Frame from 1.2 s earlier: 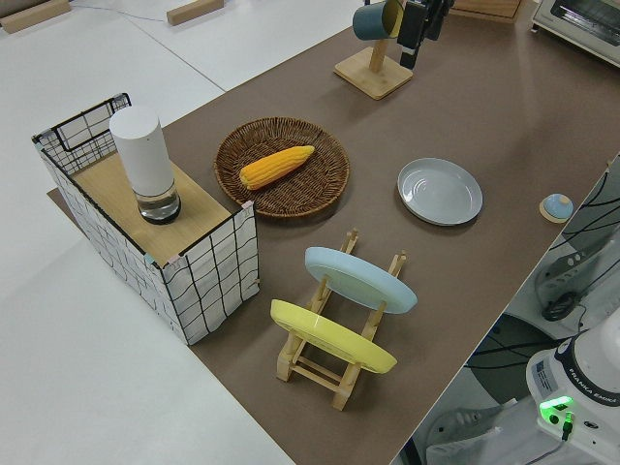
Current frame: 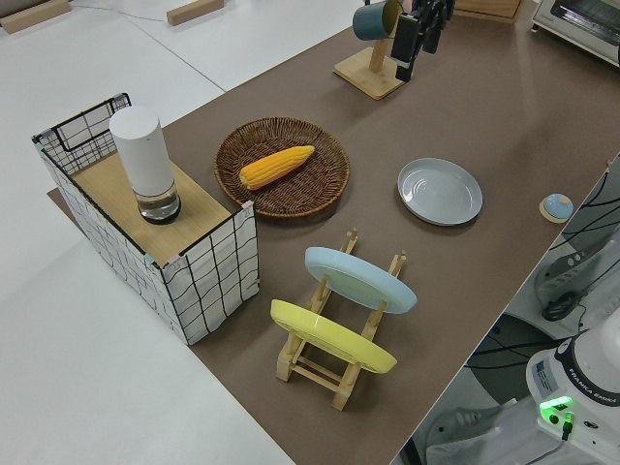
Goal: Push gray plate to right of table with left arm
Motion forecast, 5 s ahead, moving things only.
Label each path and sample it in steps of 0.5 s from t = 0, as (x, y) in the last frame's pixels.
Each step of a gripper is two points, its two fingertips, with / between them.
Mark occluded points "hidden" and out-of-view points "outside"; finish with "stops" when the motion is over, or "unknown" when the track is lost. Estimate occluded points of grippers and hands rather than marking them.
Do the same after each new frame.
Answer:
gray plate: (440, 192) (440, 192) (440, 192) (440, 192) (440, 192) (440, 192) (440, 192) (440, 192) (446, 185) (454, 176) (462, 167)
black robot gripper: (403, 79)/(429, 52) (396, 137)/(423, 107) (398, 173)/(425, 143) (406, 199)/(431, 168) (414, 225)/(438, 194) (419, 230)/(442, 199) (421, 229)/(441, 202) (423, 226)/(439, 205) (432, 217)/(445, 200) (444, 206)/(453, 194) (455, 194)/(461, 188)

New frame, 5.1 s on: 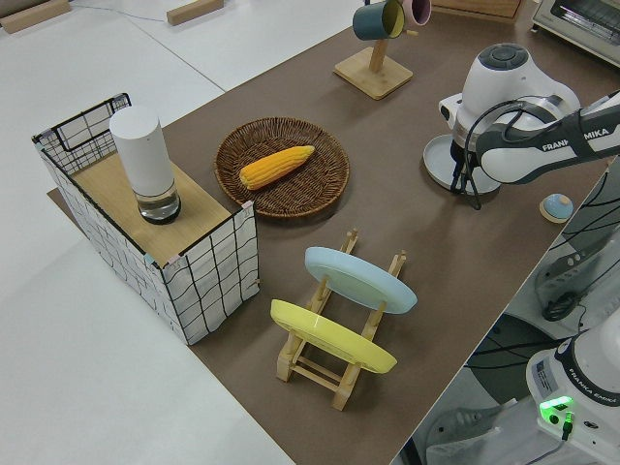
gray plate: (463, 166) (482, 151) (499, 137) (511, 124) (520, 116) (523, 114) stops
black robot gripper: (456, 193)/(462, 187) (479, 178)/(484, 172) (497, 163)/(502, 158) (508, 150)/(514, 144) (516, 141)/(524, 133) (520, 139)/(532, 123) (523, 137)/(541, 113) (493, 128)/(512, 103) (463, 119)/(483, 93) (434, 108)/(458, 80) (413, 87)/(445, 61)

